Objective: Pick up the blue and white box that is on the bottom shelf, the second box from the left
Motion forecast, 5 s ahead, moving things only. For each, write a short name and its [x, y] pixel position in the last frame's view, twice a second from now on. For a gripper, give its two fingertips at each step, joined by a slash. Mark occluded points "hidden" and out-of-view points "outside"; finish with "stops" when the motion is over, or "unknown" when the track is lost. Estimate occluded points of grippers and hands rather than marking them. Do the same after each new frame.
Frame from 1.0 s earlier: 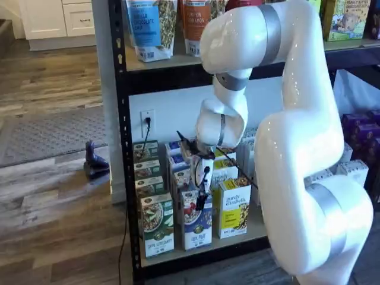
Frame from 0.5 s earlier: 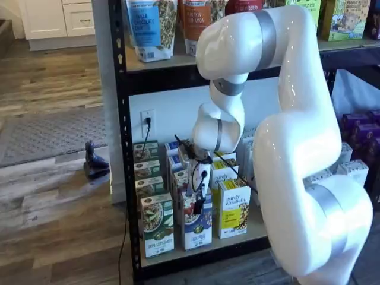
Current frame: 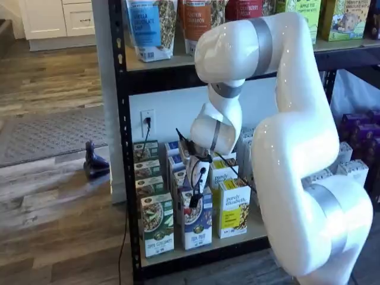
robot gripper: [193, 208]/[189, 192] [194, 202]/[190, 187] [194, 203]/[190, 188] [194, 209]/[190, 194] [195, 214]/[191, 198] [195, 217]/[191, 201] [195, 218]/[191, 203] [194, 219]/[191, 207] [194, 219]/[192, 211] [193, 221]/[192, 214] [195, 224]/[194, 216]

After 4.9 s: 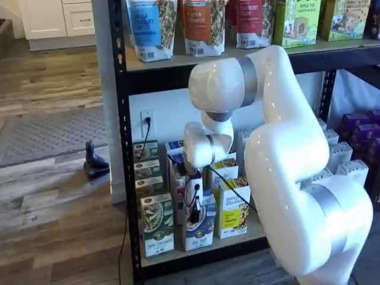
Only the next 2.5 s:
blue and white Flax Plus box: [198, 220] [199, 229] [203, 232] [206, 233] [208, 230] [210, 226]
robot gripper: [194, 223]/[193, 216] [198, 225]/[197, 218] [203, 226]/[201, 219] [206, 225]/[205, 218] [209, 220]/[207, 213] [211, 216]/[209, 209]

